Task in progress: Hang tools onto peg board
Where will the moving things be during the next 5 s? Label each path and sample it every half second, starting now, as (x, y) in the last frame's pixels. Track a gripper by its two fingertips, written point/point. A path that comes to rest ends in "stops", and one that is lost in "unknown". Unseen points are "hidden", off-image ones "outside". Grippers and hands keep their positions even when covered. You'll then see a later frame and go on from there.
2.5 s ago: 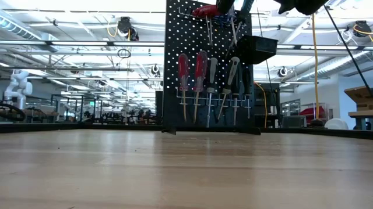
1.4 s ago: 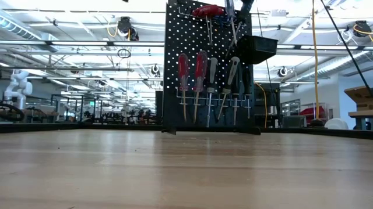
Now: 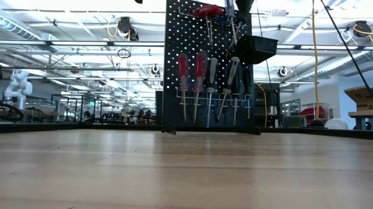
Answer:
clear safety glasses: hidden hidden (179, 10) (179, 16) (178, 22) (178, 28) (176, 30) (177, 31) (180, 31) (184, 28) (189, 30)
robot's left gripper: outside outside (177, 3)/outside (177, 16)/(180, 10) (177, 21)/(180, 15) (176, 26)/(179, 21) (172, 33)/(175, 28) (167, 41)/(174, 34) (153, 60)/(160, 53) (142, 44)/(148, 33) (155, 27)/(160, 15)

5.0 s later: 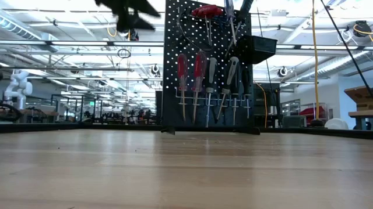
clear safety glasses: (189, 30) (186, 30) (186, 31) (183, 34) (179, 37) stops
robot's left gripper: (155, 27)/(160, 15) (166, 48)/(166, 48) (168, 60)/(168, 60) (163, 64)/(163, 64) (157, 69)/(157, 69) (148, 44)/(148, 44) outside outside outside (108, 10)/(108, 10) (101, 31)/(101, 31)
robot's right gripper: outside outside (261, 5)/(261, 5) (263, 4)/(263, 4) (263, 4)/(263, 4) outside outside outside (284, 14)/(284, 14) (288, 44)/(288, 44) (289, 33)/(289, 33)

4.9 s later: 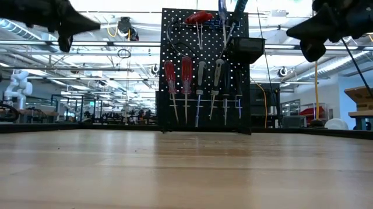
robot's left gripper: (101, 26)/(101, 26) (103, 39)/(103, 39) (104, 39)/(104, 39) (104, 61)/(104, 61) (104, 64)/(104, 64) stops
robot's right gripper: (287, 33)/(287, 33) (297, 40)/(297, 40) (299, 58)/(299, 58) stops

